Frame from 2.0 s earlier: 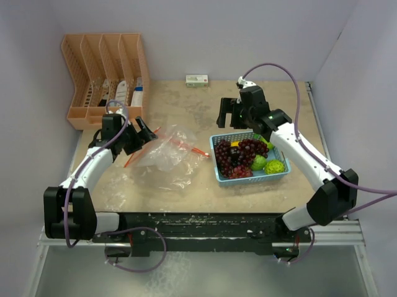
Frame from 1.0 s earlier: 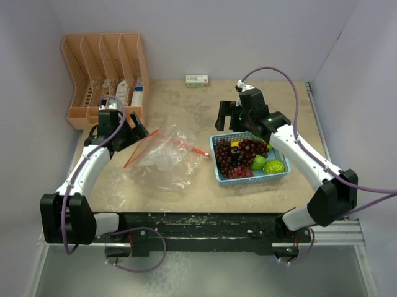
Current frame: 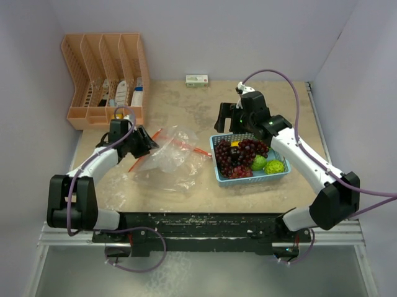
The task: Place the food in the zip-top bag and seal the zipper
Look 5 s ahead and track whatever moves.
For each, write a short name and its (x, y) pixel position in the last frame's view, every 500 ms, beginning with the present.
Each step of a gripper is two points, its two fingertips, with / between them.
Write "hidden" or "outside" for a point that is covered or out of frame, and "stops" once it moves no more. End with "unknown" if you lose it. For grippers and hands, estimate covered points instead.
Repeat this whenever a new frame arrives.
clear zip-top bag with orange zipper: (166, 150) (166, 150) (167, 151) (172, 148) (188, 133) (207, 124) (208, 139) (208, 144) (209, 143) (211, 144) (216, 150)
robot's left gripper: (150, 151)/(158, 146) (156, 142)/(160, 139) (130, 135)/(147, 127) (119, 142)/(138, 132) (120, 143)/(139, 133) (136, 138)/(152, 128) (140, 138)/(156, 129) (141, 142)/(157, 133) (144, 143)/(159, 135) (146, 143)/(161, 135) (151, 139)/(164, 130)
robot's right gripper: (216, 126)/(236, 127) (205, 127)/(223, 126) (181, 149)/(200, 147) (190, 148)/(190, 148) (213, 117)/(213, 117) (212, 106)/(212, 106) (225, 140)/(233, 140) (237, 128)/(260, 132) (222, 108)/(245, 112) (198, 118)/(219, 116) (213, 162)/(235, 160)

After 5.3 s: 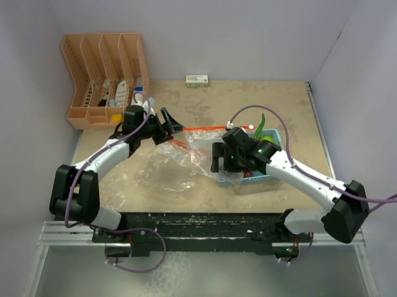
clear zip-top bag with orange zipper: (219, 154) (219, 155) (221, 155) (221, 156) (218, 158) (211, 155) (167, 113) (163, 132) (167, 137) stops
robot's left gripper: (173, 136)/(185, 128) (183, 122)/(192, 113) (194, 121)/(201, 118) (211, 131)/(217, 130) (211, 139)/(215, 138) (208, 135)/(208, 135) (161, 102)/(161, 102) (166, 138)/(166, 138) (170, 129)/(170, 129) stops
robot's right gripper: (212, 170)/(233, 169) (210, 173)/(231, 173) (211, 172)/(232, 173) (212, 173)/(232, 173) (212, 173)/(233, 173) (215, 169)/(236, 169) (221, 140)/(245, 142) (208, 136)/(230, 140) (186, 131)/(206, 136) (173, 119)/(191, 124) (174, 125)/(193, 130)

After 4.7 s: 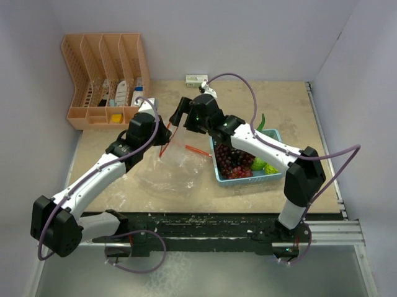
dark red grape bunch: (252, 150) (252, 150) (252, 150) (252, 150) (252, 150) (252, 150) (252, 150) (252, 150) (251, 151) (247, 149) (240, 139)
robot's left gripper: (170, 132)/(170, 132) (169, 131)/(169, 131) (159, 124)/(159, 124) (145, 124)/(145, 124) (142, 125)/(142, 125) (153, 130)/(153, 130) stops
robot's right gripper: (171, 120)/(189, 125) (175, 127)/(193, 131) (195, 134)/(195, 134) (193, 130)/(193, 130) (185, 145)/(185, 145) (180, 142)/(195, 140) (199, 129)/(217, 130) (242, 141)/(259, 148) (239, 143)/(254, 150) (247, 148)/(247, 148) (244, 131)/(244, 131)

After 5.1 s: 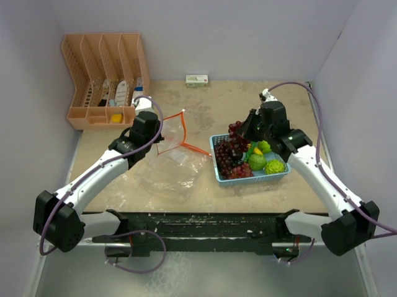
clear zip-top bag with orange zipper: (170, 136) (170, 136) (170, 136) (170, 136) (170, 136) (170, 136) (172, 137) (172, 138) (172, 138) (174, 138) (175, 129)
dark red grape bunch: (238, 136) (233, 152) (231, 155) (229, 143) (214, 132) (194, 135) (187, 133) (181, 130) (179, 132) (181, 140) (184, 127)
robot's left gripper: (157, 130)/(157, 130) (157, 130)/(157, 130) (157, 130)/(157, 130) (156, 130)/(156, 130) (157, 130)/(157, 130) (158, 130)/(158, 130) (160, 130)/(160, 130) (162, 130)/(162, 130) (166, 131)/(166, 131) (173, 124)/(173, 124) (179, 121)/(179, 121)
robot's right gripper: (237, 131)/(238, 131) (228, 151)/(244, 155) (222, 155)/(238, 157) (226, 151)/(228, 151) (215, 131)/(217, 131) (185, 125)/(186, 124) (175, 122)/(176, 122) (178, 133)/(179, 133) (172, 127)/(173, 127) (174, 141)/(176, 141) (178, 118)/(179, 118)

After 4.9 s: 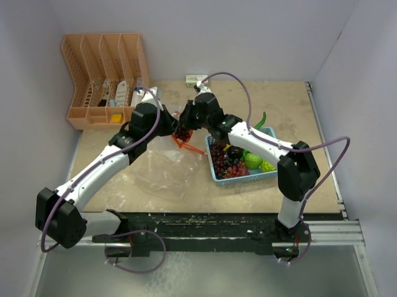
clear zip-top bag with orange zipper: (174, 131) (180, 126) (190, 135) (193, 140) (193, 139) (185, 135) (182, 138) stops
clear zip-top bag with orange zipper: (169, 166) (169, 166) (169, 166) (165, 168) (162, 172) stops
dark red grape bunch: (183, 129) (190, 124) (204, 135) (198, 145) (185, 147) (182, 144) (178, 146) stops
dark red grape bunch: (219, 157) (219, 157) (219, 157) (219, 157) (219, 157) (219, 157) (218, 157) (215, 157) (213, 151) (212, 133) (205, 124)
robot's left gripper: (179, 122)/(179, 122) (186, 121)/(186, 121) (195, 128)/(195, 128) (196, 137)/(196, 137) (194, 137)/(194, 137) (171, 124)/(171, 124) (169, 124)/(169, 124) (169, 126)/(169, 126) stops
robot's right gripper: (177, 121)/(178, 121) (187, 114)/(189, 114) (202, 128)/(217, 128) (204, 136)/(225, 135) (215, 141)/(230, 143) (217, 147)/(233, 147) (215, 155)/(227, 156) (209, 158)/(222, 159) (215, 154)/(216, 154) (217, 132)/(217, 132) (208, 116)/(208, 116)

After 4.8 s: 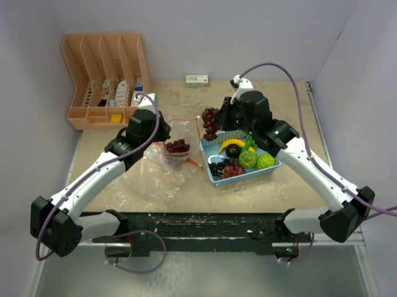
dark red grape bunch: (210, 123) (196, 125) (182, 130) (182, 138) (184, 142) stops
small black grape bunch: (221, 167) (221, 167) (221, 167) (221, 167) (221, 167) (221, 167) (221, 167) (220, 165) (223, 158) (223, 162) (223, 162)
robot's right gripper: (213, 118)/(214, 118) (196, 115)/(197, 115) (184, 127)/(185, 127) (180, 130)/(190, 128) (191, 125)/(207, 123) (217, 153)/(234, 154) (216, 169)/(233, 169) (224, 166)/(225, 166) (228, 145)/(228, 145) (223, 151)/(244, 152) (219, 157)/(237, 159)

